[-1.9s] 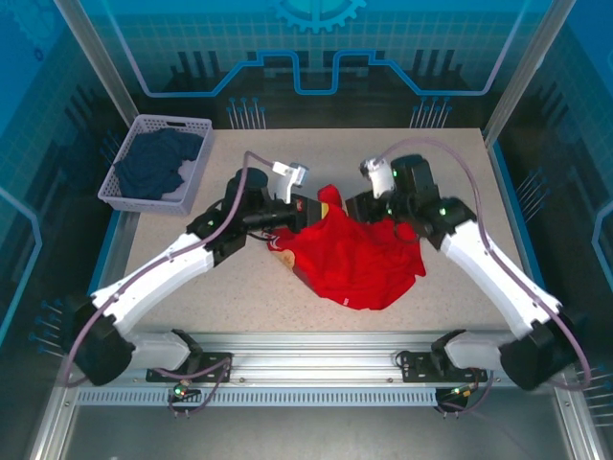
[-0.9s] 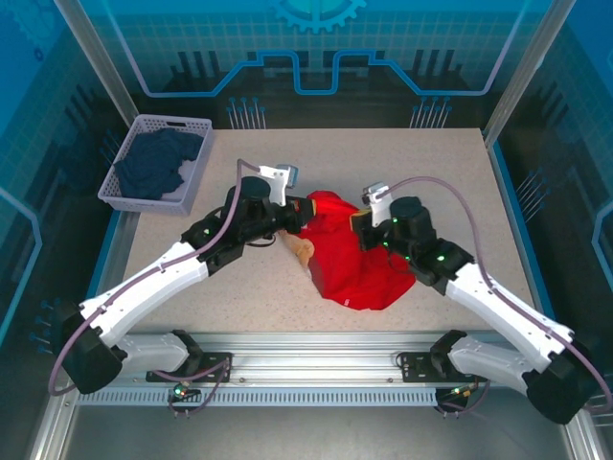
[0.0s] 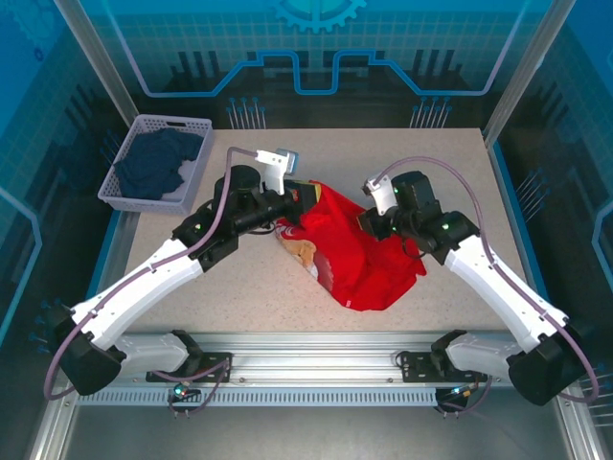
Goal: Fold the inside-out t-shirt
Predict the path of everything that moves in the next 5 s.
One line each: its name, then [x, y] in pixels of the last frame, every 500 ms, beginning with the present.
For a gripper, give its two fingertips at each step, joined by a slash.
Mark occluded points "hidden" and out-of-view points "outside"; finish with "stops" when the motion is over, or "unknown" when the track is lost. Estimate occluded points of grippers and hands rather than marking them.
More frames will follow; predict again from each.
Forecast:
robot's left gripper: [319, 187]/[319, 187] [319, 188]/[320, 188] [293, 201]/[307, 208] [298, 206]/[315, 217] [318, 210]/[318, 210] [307, 214]/[307, 215] [306, 213]/[306, 214] [291, 191]/[293, 192] [274, 212]/[294, 217] [318, 232]/[319, 232] [301, 233]/[311, 236]
robot's right gripper: [362, 217]/[369, 212] [320, 220]/[330, 208] [344, 205]/[345, 205] [348, 211]/[348, 210] [368, 205]/[370, 204] [365, 221]/[378, 212] [329, 237]/[339, 219] [336, 221]/[336, 221] [332, 213]/[332, 213] [348, 198]/[349, 198] [353, 192]/[353, 192]

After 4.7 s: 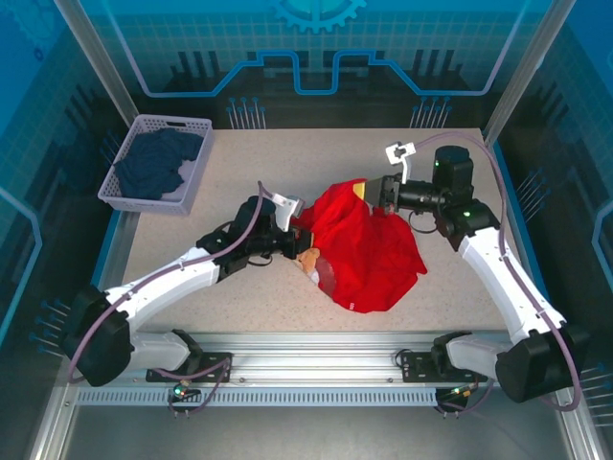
red t-shirt: [360, 245] [360, 248] [359, 249] [354, 251] [351, 251] [351, 251] [352, 253] [355, 255] [354, 255] [350, 254] [348, 254]
robot's left gripper: [313, 237]/[313, 237] [300, 227]/[316, 236] [327, 220]/[337, 229] [325, 209]/[325, 209] [325, 213]/[325, 213] [324, 214]/[325, 214] [288, 209]/[301, 211] [311, 233]/[322, 241] [325, 232]/[325, 232] [318, 211]/[318, 211] [315, 209]/[315, 209]
robot's right gripper: [356, 188]/[356, 188] [352, 195]/[353, 195] [352, 197]/[352, 197] [358, 208]/[370, 203] [339, 242]/[349, 231] [340, 221]/[340, 221] [339, 222]/[339, 222] [335, 214]/[336, 214] [336, 216]/[336, 216] [342, 227]/[354, 216] [324, 236]/[328, 233]

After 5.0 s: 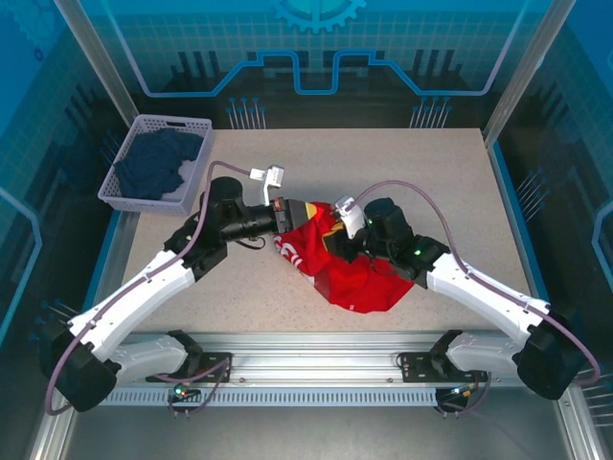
red t-shirt: [348, 254] [347, 256] [346, 258] [345, 261] [344, 261] [344, 261] [349, 259] [352, 259] [352, 264] stops
robot's left gripper: [315, 210]/[315, 210] [288, 200]/[288, 200] [277, 209]/[277, 209] [289, 209]/[289, 209] [296, 208]/[296, 208] [293, 208]/[293, 208] [273, 197]/[273, 197] [262, 212]/[278, 211] [296, 233]/[309, 241] [305, 237]/[307, 238] [307, 234]/[307, 235]
robot's right gripper: [324, 237]/[328, 233] [338, 224]/[338, 224] [327, 233]/[327, 233] [331, 219]/[337, 215] [312, 265]/[330, 253] [308, 246]/[311, 245] [321, 233]/[322, 232] [322, 241]/[322, 241] [326, 244]/[326, 244] [327, 242]/[327, 242] [332, 226]/[332, 225]

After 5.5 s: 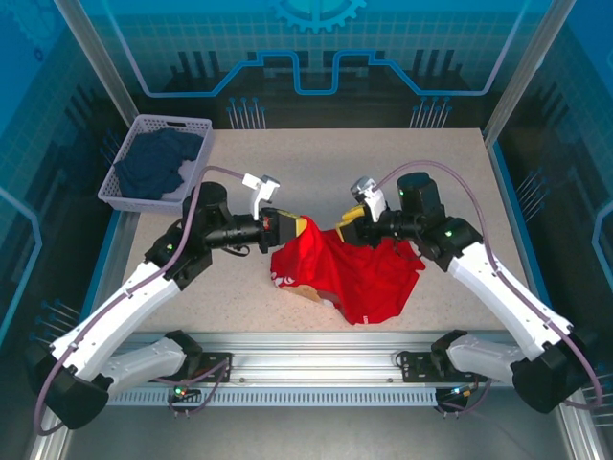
robot's left gripper: [306, 223]/[306, 223] [305, 222]/[305, 222] [276, 208]/[285, 210] [270, 220]/[290, 225] [285, 227]/[289, 228] [279, 218]/[280, 218] [283, 217]/[283, 217] [284, 214]/[285, 214] [284, 214]/[284, 214] [277, 213]/[278, 213] [274, 215]/[276, 215]
robot's right gripper: [337, 228]/[344, 219] [316, 240]/[321, 227] [320, 225]/[320, 225] [323, 217]/[323, 217] [326, 215]/[327, 215] [336, 227]/[338, 226] [330, 244]/[337, 235] [314, 268]/[320, 253] [282, 272]/[291, 249] [310, 236]/[311, 236] [335, 227]/[335, 227]

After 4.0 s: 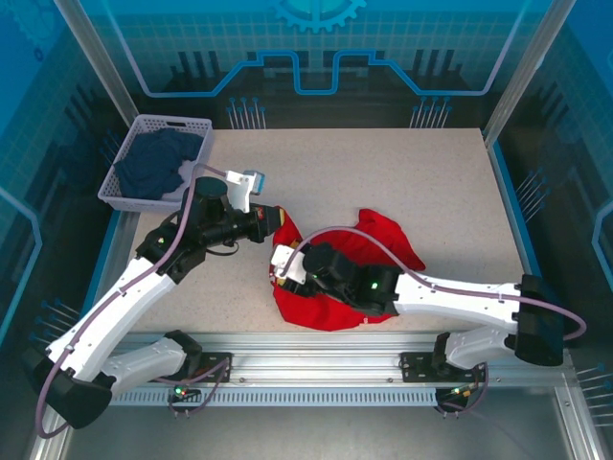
robot's left gripper: [284, 214]/[284, 214] [278, 213]/[278, 213] [274, 214]/[276, 214] [273, 219]/[283, 220] [293, 227]/[308, 226] [308, 229]/[308, 229] [283, 205]/[283, 205] [296, 215]/[296, 215] stops
robot's right gripper: [282, 272]/[291, 250] [309, 237]/[310, 237] [335, 227]/[335, 227] [332, 235]/[332, 235] [332, 243]/[332, 242] [336, 240]/[336, 240] [345, 224]/[346, 222] [339, 239]/[345, 233] [325, 253]/[335, 246] [318, 241]/[331, 235] [311, 245]/[323, 239]

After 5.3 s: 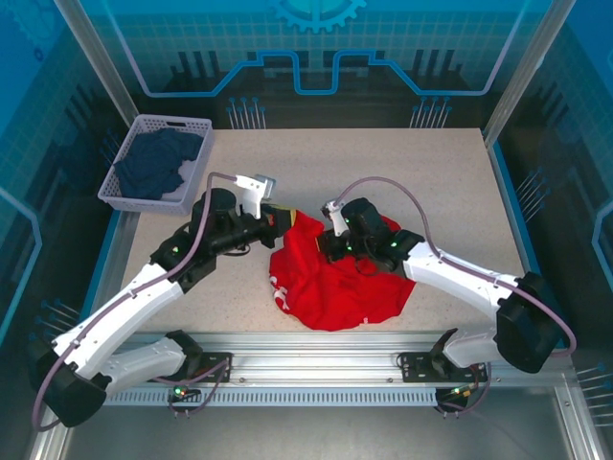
red t-shirt: [341, 271] [340, 266] [339, 269] [336, 273] [334, 276] [347, 258] [367, 226] [388, 195] [399, 202] [403, 228] [395, 222]
robot's left gripper: [295, 212]/[295, 213] [271, 204]/[271, 204] [268, 206]/[268, 206] [239, 222]/[239, 222] [207, 254]/[227, 245] [278, 232]/[299, 227] [299, 237]/[299, 237] [278, 135]/[278, 135] [297, 207]/[309, 206] [337, 197]/[353, 196] [359, 201]/[360, 201]
robot's right gripper: [319, 240]/[319, 240] [340, 231]/[340, 231] [336, 242]/[336, 241] [283, 278]/[283, 278] [283, 268]/[288, 257] [349, 230]/[372, 223] [364, 217]/[365, 217] [397, 131]/[398, 131] [414, 242]/[436, 247] [387, 215]/[403, 217] [404, 200]/[405, 200]

